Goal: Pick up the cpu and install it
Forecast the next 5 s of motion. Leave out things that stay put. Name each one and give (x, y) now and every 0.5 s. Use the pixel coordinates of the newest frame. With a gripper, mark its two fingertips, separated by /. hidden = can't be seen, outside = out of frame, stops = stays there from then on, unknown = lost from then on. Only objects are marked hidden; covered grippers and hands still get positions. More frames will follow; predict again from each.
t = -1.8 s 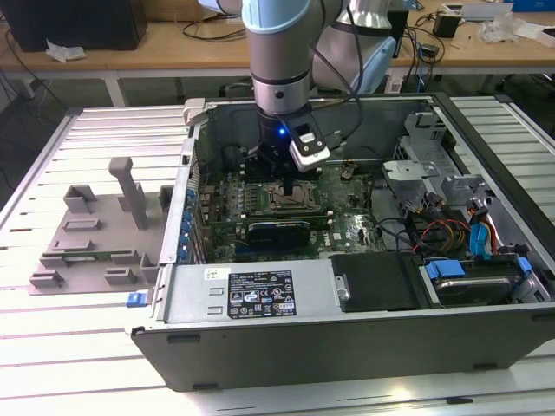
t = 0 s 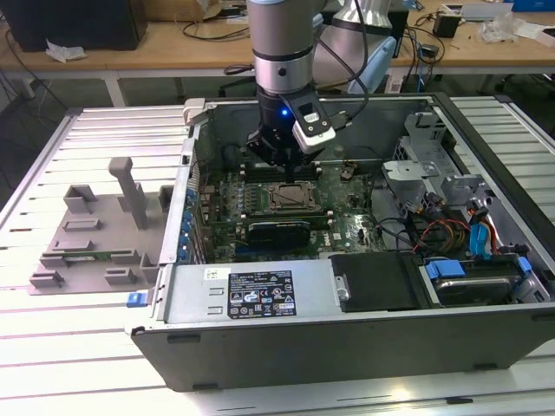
gripper: (291, 181)/(291, 181) (291, 181)/(291, 181) (291, 181)/(291, 181) (291, 184)/(291, 184) (292, 185)/(291, 185) (292, 189)/(292, 189) (292, 192)/(291, 192) (291, 194)/(290, 194) (290, 196)/(290, 196) stops

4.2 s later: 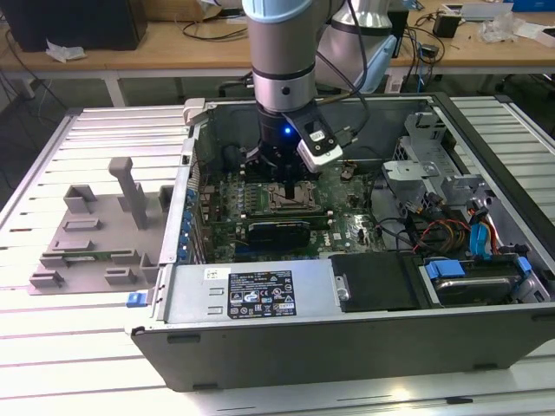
metal CPU socket lever: (279, 192) (278, 192) (277, 193) (276, 193) (275, 194) (274, 195) (273, 196) (272, 197) stops
gripper: (290, 196)/(290, 196) (288, 197)/(287, 197) (286, 198)/(285, 198) (283, 198)/(283, 198) (282, 200)/(282, 200) (280, 201)/(280, 201) (279, 203)/(278, 203) (275, 208)/(274, 208) stops

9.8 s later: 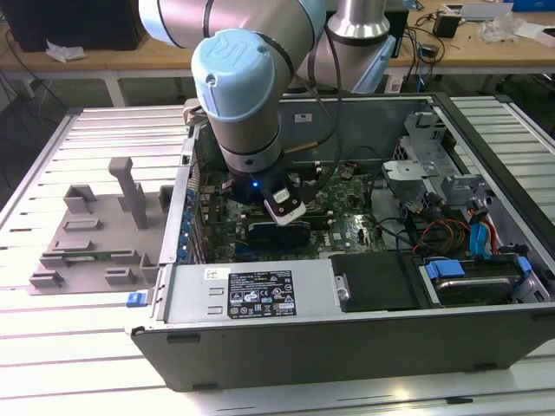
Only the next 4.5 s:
gripper: (268, 209)/(267, 209) (268, 204)/(267, 204) (268, 199)/(268, 199) (268, 200)/(268, 200) (279, 201)/(279, 201) (292, 200)/(292, 200) (294, 193)/(293, 193) (293, 188)/(293, 188) stops

